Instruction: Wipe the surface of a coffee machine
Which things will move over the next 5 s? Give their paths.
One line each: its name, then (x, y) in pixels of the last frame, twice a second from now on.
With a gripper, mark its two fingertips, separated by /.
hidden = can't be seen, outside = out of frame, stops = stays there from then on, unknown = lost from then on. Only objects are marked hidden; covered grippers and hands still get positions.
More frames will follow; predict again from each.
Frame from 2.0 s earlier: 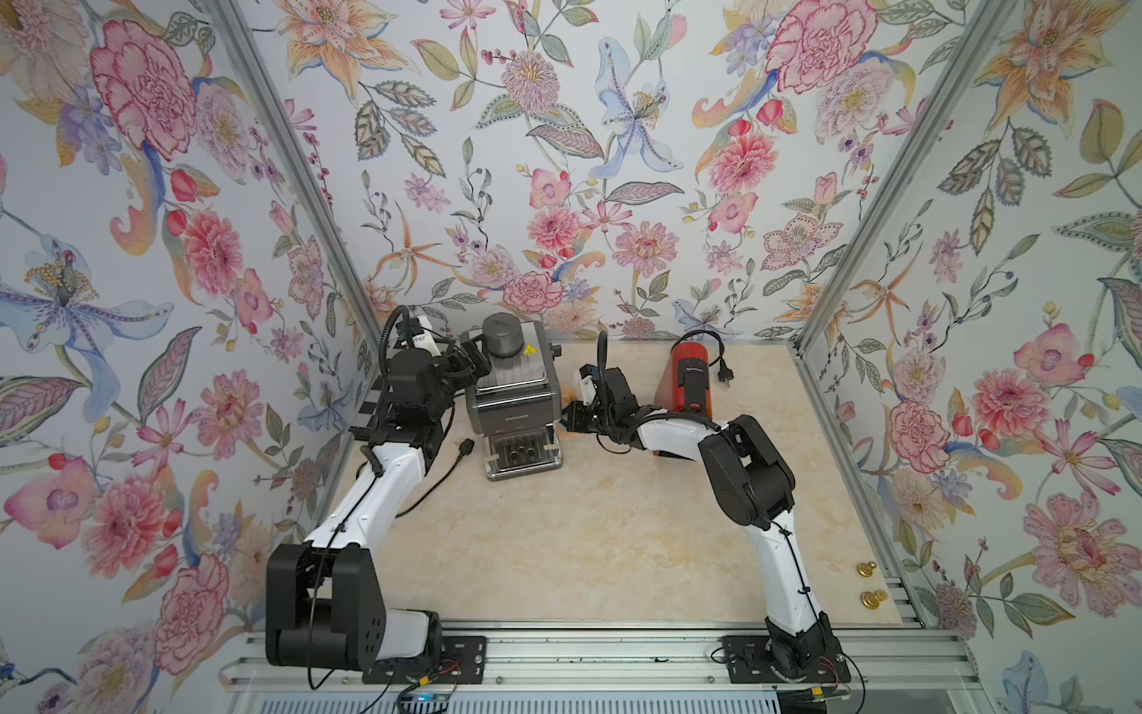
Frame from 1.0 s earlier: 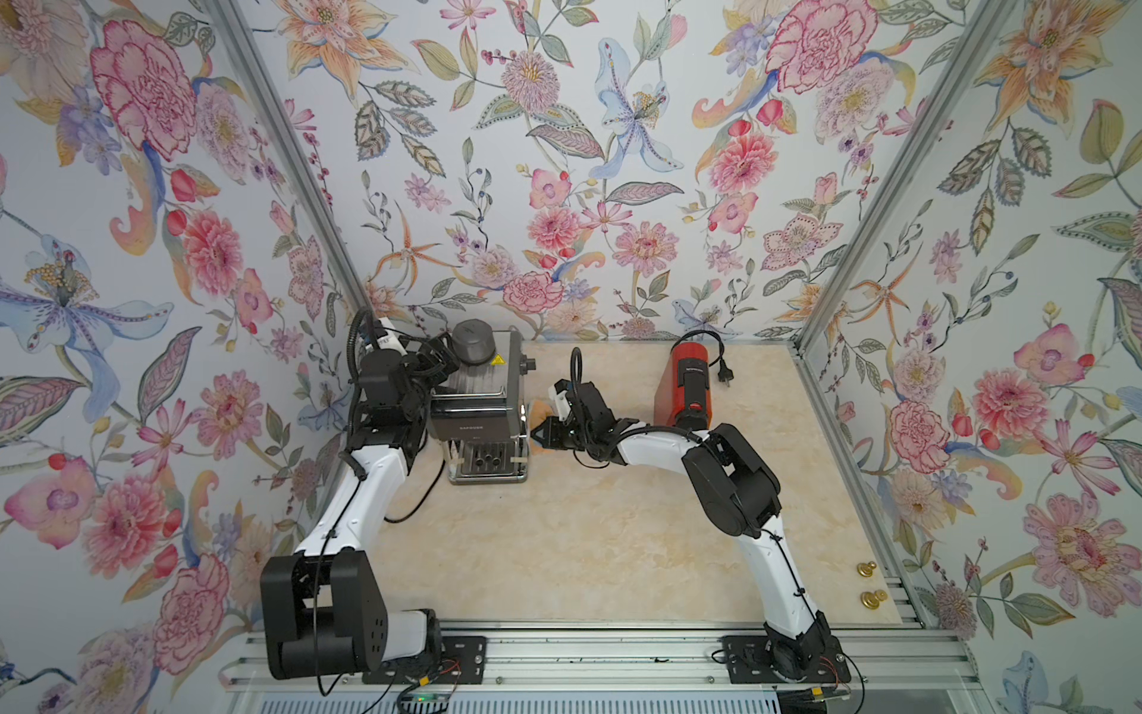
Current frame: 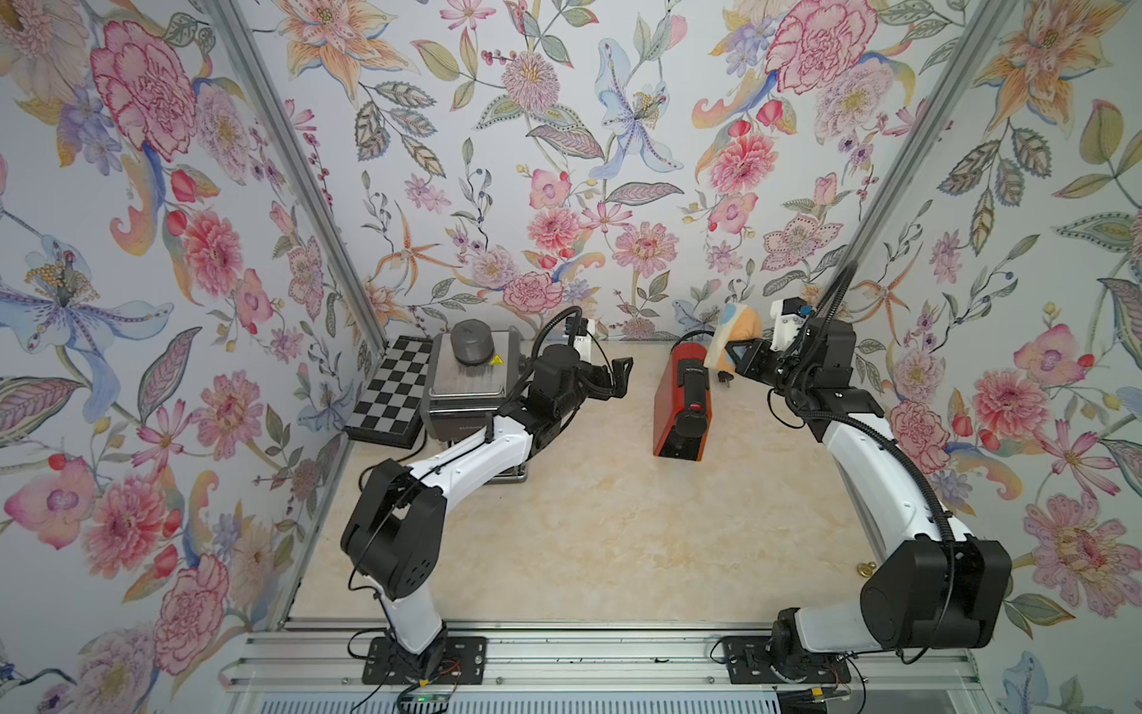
red coffee machine: (683, 400) (683, 400) (683, 400) (670, 416) (657, 432) (651, 453) (651, 466) (651, 469) stops
orange and blue cloth: (733, 336) (744, 366) (710, 341) (700, 364) (689, 386) (680, 402) (678, 411) (685, 425) (694, 441) (691, 462) (691, 462)
left gripper: (633, 359)/(626, 393) (666, 353)/(660, 384) (667, 373)/(662, 400) (652, 389)/(648, 416) (637, 406)/(634, 432) (632, 417)/(630, 446) (636, 422)/(634, 452) (656, 418)/(650, 448) (679, 412)/(667, 442) stops
right gripper: (726, 345)/(728, 353) (735, 373)/(737, 382) (707, 353)/(708, 361) (694, 376)/(695, 384) (682, 399)/(682, 408) (676, 419)/(676, 428) (676, 427)/(676, 436) (681, 440)/(681, 448) (686, 454)/(688, 461) (683, 475)/(685, 482) (680, 473)/(682, 480)

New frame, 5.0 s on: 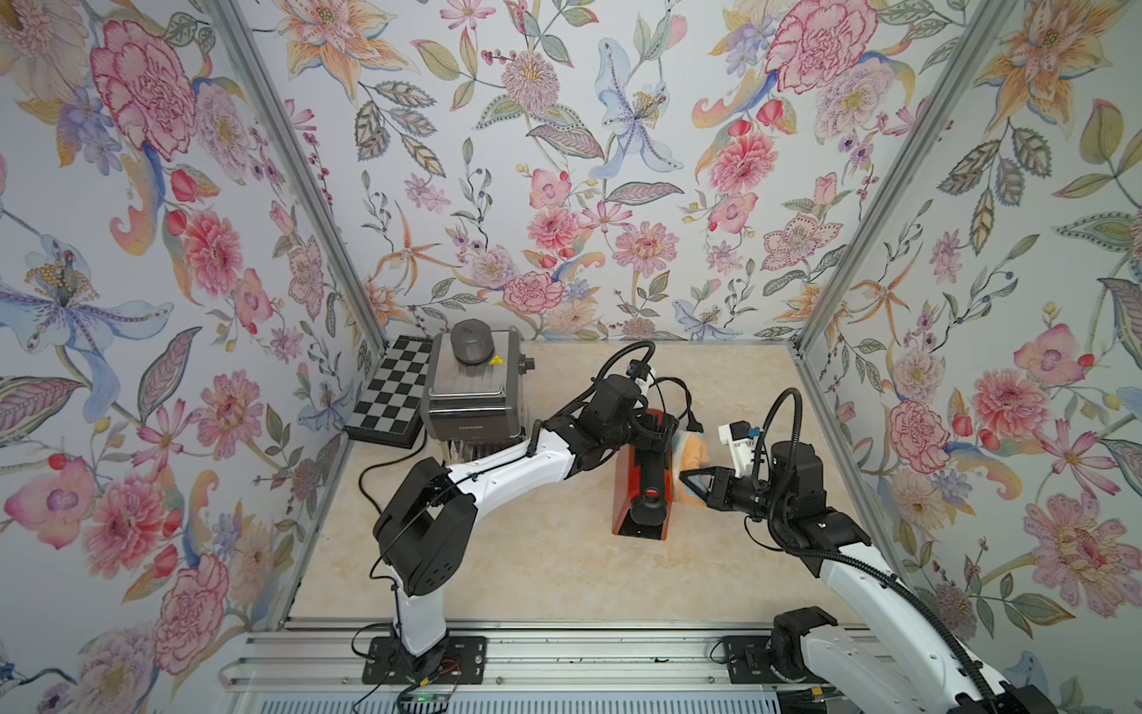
orange and blue cloth: (691, 462) (683, 494) (683, 467) (681, 445) (678, 436) (676, 419) (669, 443) (683, 480) (676, 539) (662, 543) (659, 540)
left gripper: (676, 418)/(666, 448) (676, 416)/(666, 446) (676, 415)/(666, 445) (676, 414)/(665, 444) (668, 398)/(657, 430) (653, 362)/(641, 400) (642, 350)/(628, 386) (664, 352)/(649, 380) (678, 368)/(657, 393) (682, 371)/(658, 396) (675, 376)/(653, 402)
right gripper: (680, 473)/(682, 480) (674, 511)/(676, 518) (673, 480)/(675, 488) (670, 458)/(672, 465) (669, 449)/(671, 456) (669, 432)/(673, 441) (666, 459)/(669, 468) (676, 498)/(678, 507) (669, 544)/(671, 553) (651, 541)/(653, 548) (652, 529)/(654, 536)

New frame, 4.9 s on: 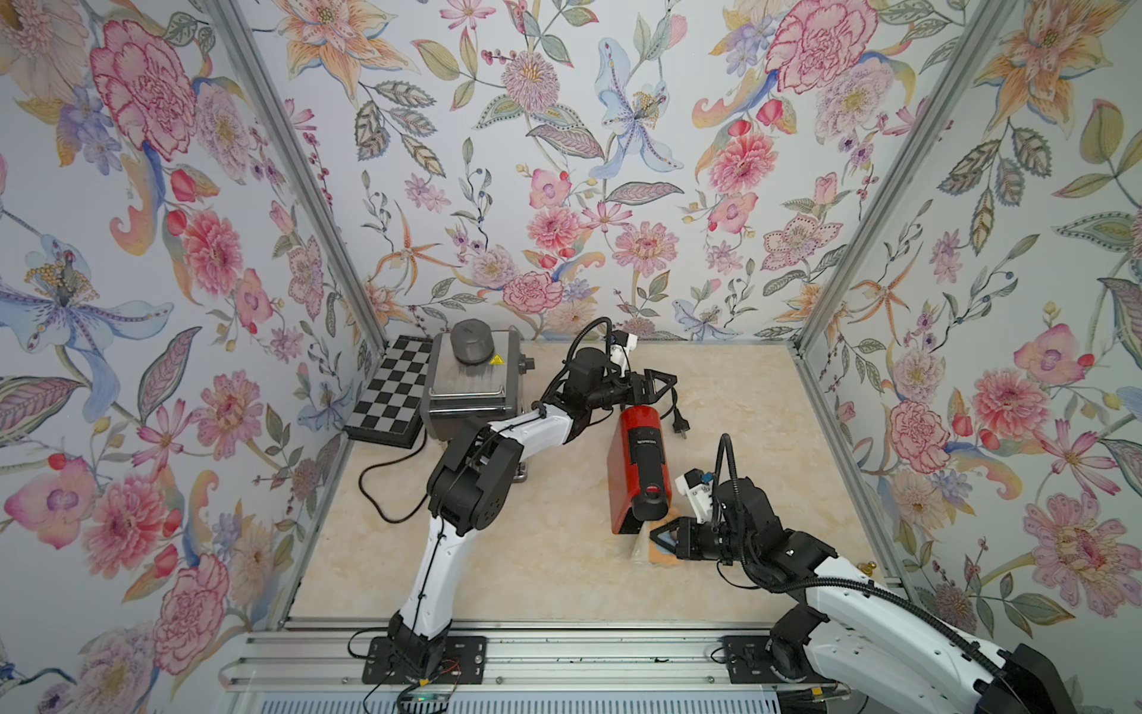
red coffee machine: (637, 469) (646, 462) (654, 454) stops
orange and blue cloth: (657, 543) (673, 522) (689, 496) (691, 493) (691, 494) (697, 493) (703, 487) (716, 482) (743, 469) (715, 468) (707, 466)
left gripper: (676, 377)/(653, 402) (672, 377)/(650, 404) (671, 381)/(648, 408) (673, 370)/(649, 398) (679, 357)/(651, 387) (686, 366)/(658, 395) (688, 370)/(658, 398) (688, 372)/(658, 400) (677, 367)/(650, 395) (667, 354)/(641, 383) (665, 357)/(641, 385)
right gripper: (649, 532)/(651, 539) (669, 508)/(671, 516) (688, 483)/(690, 491) (687, 479)/(689, 486) (685, 480)/(687, 487) (688, 482)/(690, 489) (693, 481)/(695, 488) (705, 482)/(707, 489) (732, 473)/(734, 482) (703, 471)/(705, 480) (695, 468)/(697, 477)

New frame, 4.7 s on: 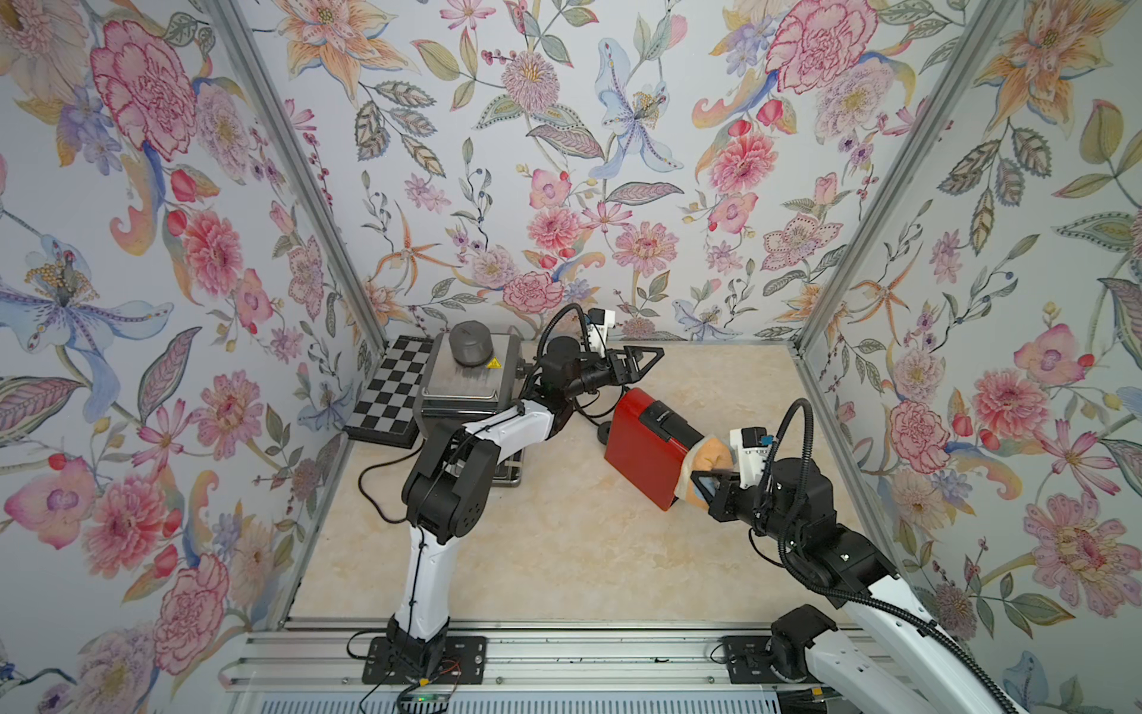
red coffee machine: (655, 448) (661, 448) (666, 448) (677, 446) (686, 443) stops
orange and blue cloth: (703, 469) (710, 464) (718, 458) (733, 447) (731, 442) (708, 446) (671, 451) (665, 461) (686, 475) (700, 487) (702, 478)
left gripper: (664, 350)/(639, 378) (665, 361)/(642, 389) (667, 373)/(645, 400) (667, 378)/(646, 407) (691, 399)/(667, 427) (692, 389)/(666, 418) (678, 363)/(651, 396) stops
right gripper: (691, 471)/(692, 480) (699, 466)/(700, 474) (707, 460)/(709, 469) (721, 449)/(723, 458) (721, 447)/(723, 456) (700, 451)/(702, 460) (662, 454)/(664, 463) (658, 465)/(660, 474) (682, 481)/(683, 490) (697, 492)/(698, 501) (698, 483)/(700, 492)

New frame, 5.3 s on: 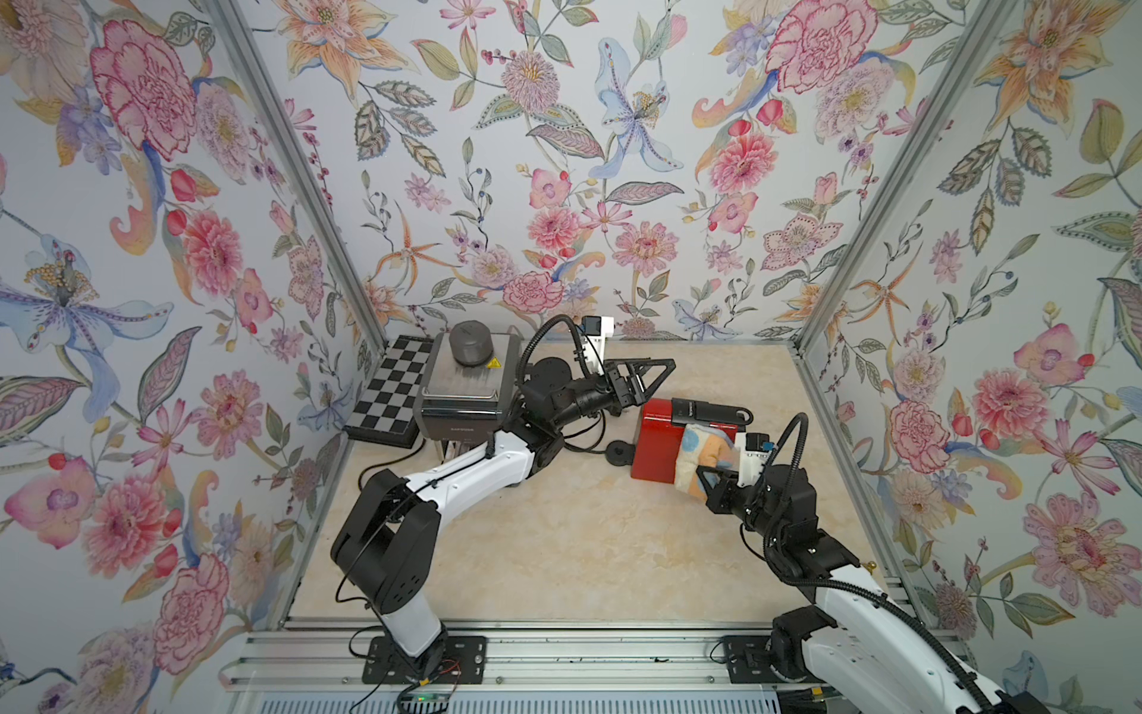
orange and blue cloth: (701, 461) (675, 471) (649, 482) (642, 457) (645, 440) (668, 457) (690, 470) (710, 477) (715, 484) (714, 484) (714, 470)
left gripper: (674, 362)/(648, 396) (670, 362)/(643, 396) (665, 361)/(638, 396) (663, 361)/(635, 396) (663, 360)/(635, 396) (670, 357)/(644, 390) (681, 357)/(656, 388) (696, 363)/(671, 390) (698, 364)/(673, 391) (693, 366)/(668, 394) (690, 369)/(665, 397)
right gripper: (696, 468)/(698, 477) (672, 476)/(674, 485) (647, 484)/(651, 493) (639, 460)/(642, 469) (642, 443)/(644, 452) (665, 462)/(666, 471) (687, 476)/(688, 485) (708, 482)/(708, 491) (713, 489)/(713, 498) (712, 485)/(712, 494) (713, 469)/(712, 478)

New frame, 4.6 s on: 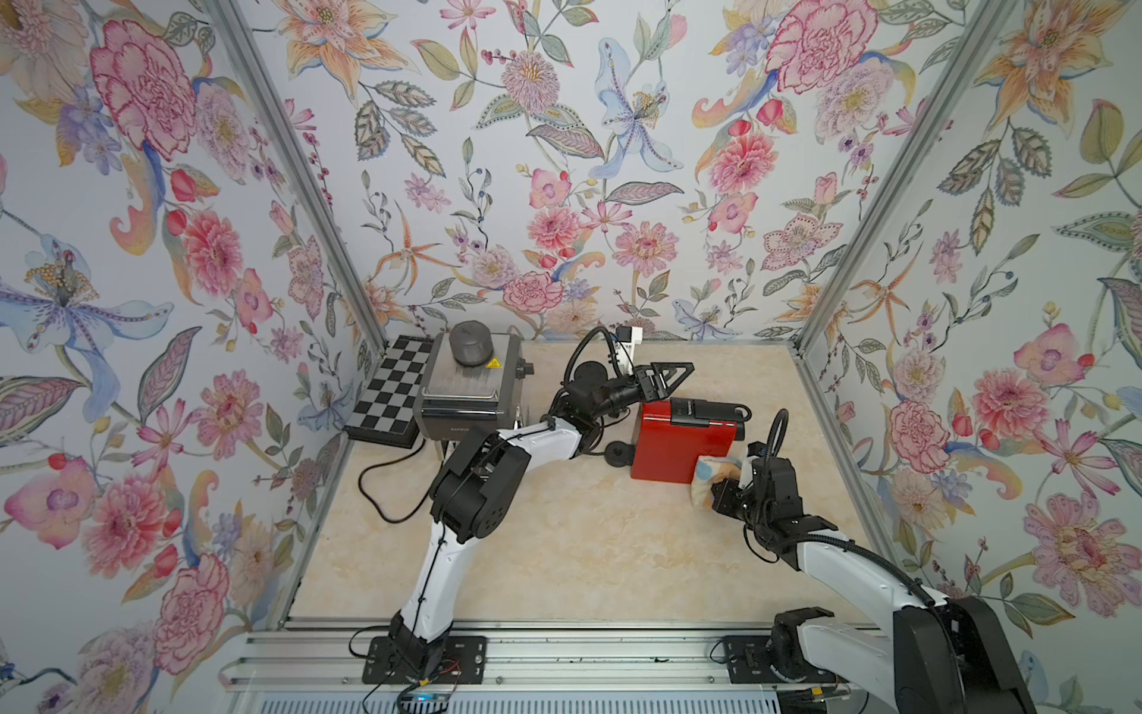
red coffee machine: (687, 441) (681, 437) (675, 432) (663, 429) stops
orange and blue cloth: (714, 484) (714, 466) (714, 449) (707, 421) (695, 405) (702, 385) (676, 400) (649, 405) (626, 405) (657, 375) (666, 357)
left gripper: (692, 366)/(667, 394) (689, 369)/(665, 398) (685, 373)/(662, 401) (683, 380)/(659, 410) (692, 387)/(665, 419) (685, 383)/(658, 414) (649, 345)/(623, 380) (639, 352)/(610, 391) (608, 339)/(582, 389) stops
right gripper: (712, 484)/(712, 493) (713, 466)/(712, 475) (714, 447)/(712, 456) (707, 420)/(705, 429) (692, 406)/(690, 415) (696, 396)/(698, 405) (678, 411)/(680, 419) (651, 411)/(653, 419) (628, 409)/(630, 418) (657, 378)/(659, 387) (666, 361)/(668, 369)

